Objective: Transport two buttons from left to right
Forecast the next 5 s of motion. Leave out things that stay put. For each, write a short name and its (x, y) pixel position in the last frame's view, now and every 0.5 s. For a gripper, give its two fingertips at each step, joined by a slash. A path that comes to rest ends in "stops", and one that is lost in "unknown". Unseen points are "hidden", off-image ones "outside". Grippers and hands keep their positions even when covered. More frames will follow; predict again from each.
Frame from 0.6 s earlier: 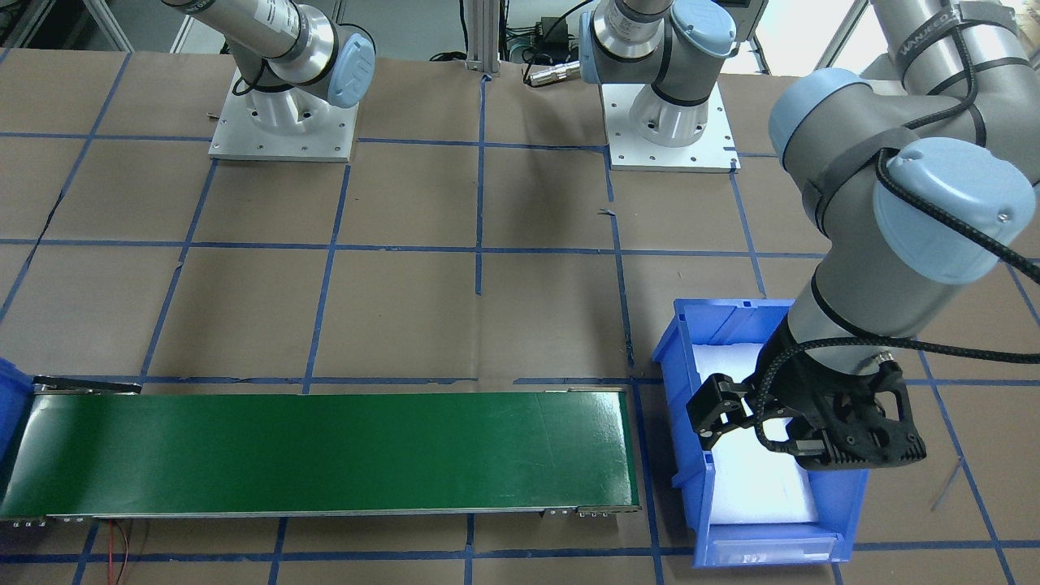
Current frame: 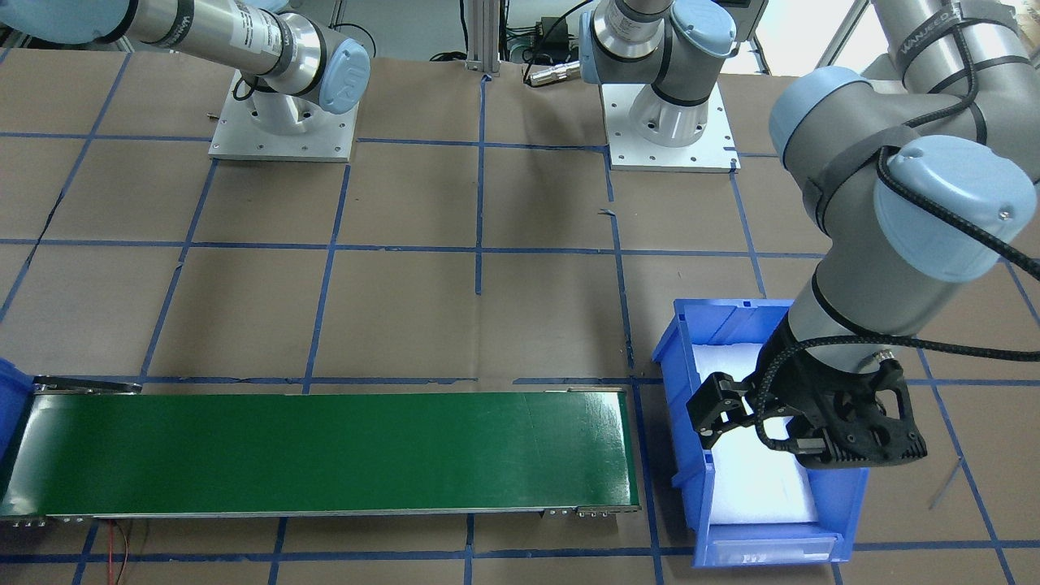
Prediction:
robot's left gripper: (787, 438)/(706, 442) (786, 436)/(706, 440) (787, 435)/(706, 439) (788, 435)/(707, 439) (798, 434)/(717, 440) (803, 434)/(723, 439) (801, 429)/(722, 434) (805, 424)/(725, 430) (807, 423)/(727, 429) (797, 424)/(718, 429) (810, 410)/(730, 417)
robot's right gripper: outside outside outside outside outside outside outside (167, 423)/(70, 458) (253, 310)/(161, 340) (262, 255)/(177, 266) (256, 250)/(169, 257)

